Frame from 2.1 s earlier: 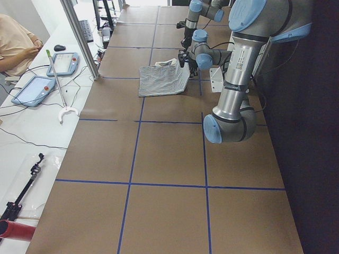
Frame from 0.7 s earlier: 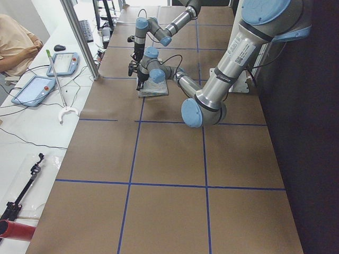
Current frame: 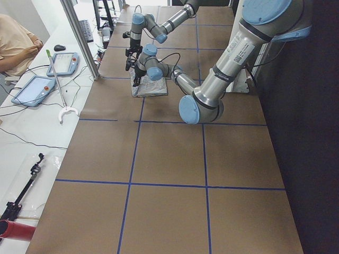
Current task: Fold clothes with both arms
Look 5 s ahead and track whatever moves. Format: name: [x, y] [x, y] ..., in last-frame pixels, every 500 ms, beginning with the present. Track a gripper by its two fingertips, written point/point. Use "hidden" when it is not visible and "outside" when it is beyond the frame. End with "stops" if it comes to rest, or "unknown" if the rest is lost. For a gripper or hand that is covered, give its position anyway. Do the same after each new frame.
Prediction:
robot's left gripper: [135, 87]/[136, 82] [144, 82]/[144, 81] [144, 83]/[144, 83] [135, 88]/[135, 88] [125, 90]/[125, 90] [115, 98]/[115, 97] [107, 109]/[108, 109] [94, 122]/[99, 117] [104, 138]/[114, 127] [124, 152]/[134, 137] [135, 163]/[144, 147]
robot's right gripper: [130, 61]/[137, 59] [135, 63]/[142, 61] [142, 69]/[144, 69] [140, 71]/[140, 71] [135, 67]/[135, 67] [131, 50]/[131, 50] [136, 30]/[137, 28] [146, 12]/[147, 8] [157, 8]/[157, 4] [165, 5]/[165, 1] [173, 4]/outside

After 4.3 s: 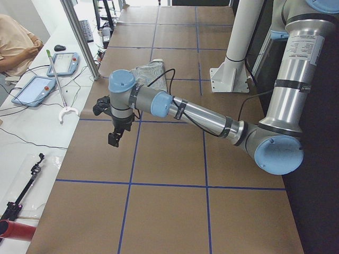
robot's left gripper: [116, 146]/[127, 132] [132, 162]/[141, 146] [137, 164]/[146, 147] [143, 174]/[150, 156] [144, 179]/[150, 160] stops
robot's right gripper: [161, 7]/[161, 2] [170, 4]/outside [174, 4]/[175, 0] stops

